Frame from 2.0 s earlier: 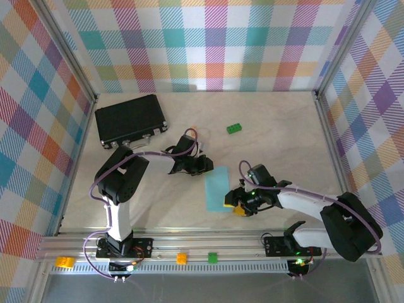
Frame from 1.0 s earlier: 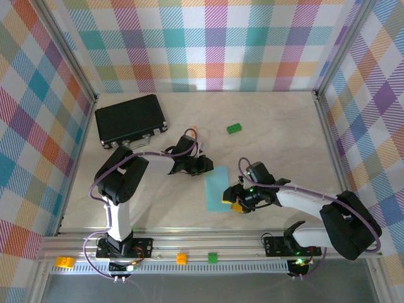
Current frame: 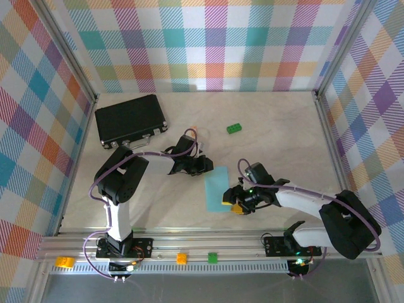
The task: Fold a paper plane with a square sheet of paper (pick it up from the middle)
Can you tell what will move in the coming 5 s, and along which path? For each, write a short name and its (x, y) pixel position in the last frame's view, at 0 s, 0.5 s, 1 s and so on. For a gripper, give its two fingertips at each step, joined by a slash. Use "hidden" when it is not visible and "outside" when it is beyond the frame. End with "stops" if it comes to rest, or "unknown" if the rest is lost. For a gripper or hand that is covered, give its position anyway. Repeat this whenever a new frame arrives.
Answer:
robot's right gripper: (222, 203)/(230, 209) (222, 206)/(231, 213) (220, 197)/(228, 203) (222, 201)/(230, 207) (223, 204)/(231, 210) (220, 199)/(228, 205) (221, 201)/(229, 207) (221, 198)/(228, 204) (220, 198)/(228, 205) (220, 193)/(227, 199) (219, 191)/(225, 195)

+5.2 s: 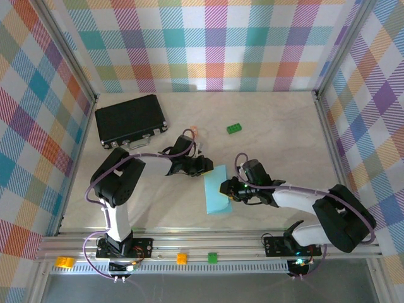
light blue folded paper: (217, 189) (215, 185) (213, 181) stops
robot's left gripper: (210, 170)/(214, 168) (203, 158)/(208, 157) (177, 166)/(191, 165) (168, 171)/(185, 170) (174, 179)/(189, 177) (177, 183)/(192, 180) (182, 188)/(196, 187) (202, 191)/(213, 199) (210, 194)/(223, 210) (210, 191)/(221, 204) (212, 194)/(218, 202)
robot's right gripper: (219, 191)/(222, 193) (220, 194)/(220, 194) (216, 185)/(216, 185) (213, 185)/(216, 187) (215, 183)/(219, 186) (215, 178)/(217, 180) stops

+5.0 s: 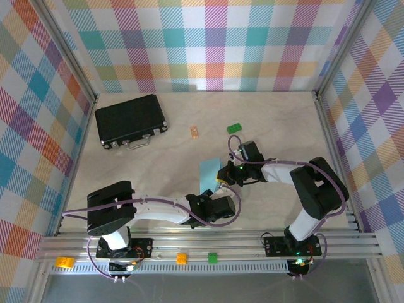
robot's left gripper: (212, 194)/(218, 202) (213, 195)/(217, 199) (215, 196)/(215, 197) (219, 194)/(219, 194) (226, 193)/(226, 193) (224, 195)/(224, 195) (224, 194)/(224, 194) (223, 192)/(223, 192) (223, 192)/(223, 192) (222, 193)/(223, 193) (218, 192)/(218, 192)
robot's right gripper: (216, 179)/(216, 179) (216, 178)/(216, 179) (215, 178)/(216, 179) (229, 171)/(236, 175) (239, 180)/(246, 184) (237, 185)/(243, 187) (236, 183)/(240, 186) (234, 189)/(237, 191) (229, 192)/(230, 192) (229, 195)/(230, 195) (230, 195)/(230, 195)

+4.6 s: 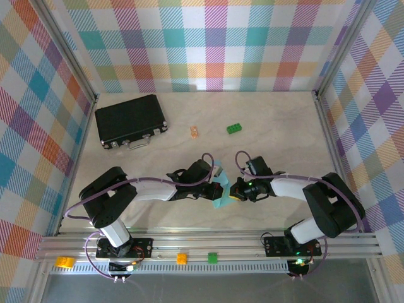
robot's left gripper: (222, 192)/(222, 192) (217, 192)/(217, 192) stops
robot's right gripper: (230, 195)/(230, 195) (230, 195)/(230, 196) (230, 195)/(230, 196) (229, 196)/(230, 196) (229, 196)/(229, 196) (229, 196)/(229, 196) (229, 196)/(229, 196) (229, 195)/(229, 196) (227, 190)/(229, 191) (222, 186)/(222, 186) (221, 187)/(221, 187)

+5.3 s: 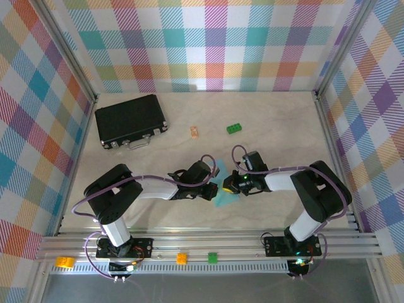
robot's left gripper: (215, 191)/(215, 191) (216, 191)/(216, 191) (216, 191)/(216, 191) (216, 191)/(216, 191) (216, 191)/(216, 191) (216, 190)/(216, 191) (209, 187)/(215, 189) (205, 182)/(207, 182) (221, 193)/(222, 193) (222, 195)/(222, 195) (219, 199)/(219, 199)
robot's right gripper: (222, 188)/(222, 188) (224, 183)/(224, 183) (227, 180)/(227, 180) (230, 178)/(230, 178) (226, 176)/(226, 176) (224, 187)/(224, 187) stops

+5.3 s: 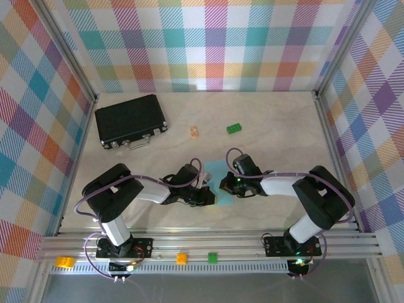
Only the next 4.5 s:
robot's left gripper: (215, 202)/(216, 202) (209, 206)/(209, 206) (220, 189)/(220, 189) (215, 197)/(215, 197) (213, 198)/(213, 198) (212, 198)/(212, 198) (212, 198)/(212, 198) (215, 193)/(215, 193) (212, 199)/(212, 199) (196, 210)/(197, 210)
robot's right gripper: (221, 187)/(221, 188) (221, 187)/(221, 188) (220, 187)/(221, 188) (221, 187)/(221, 187) (217, 190)/(218, 190) (227, 181)/(227, 181) (216, 186)/(216, 187) stops

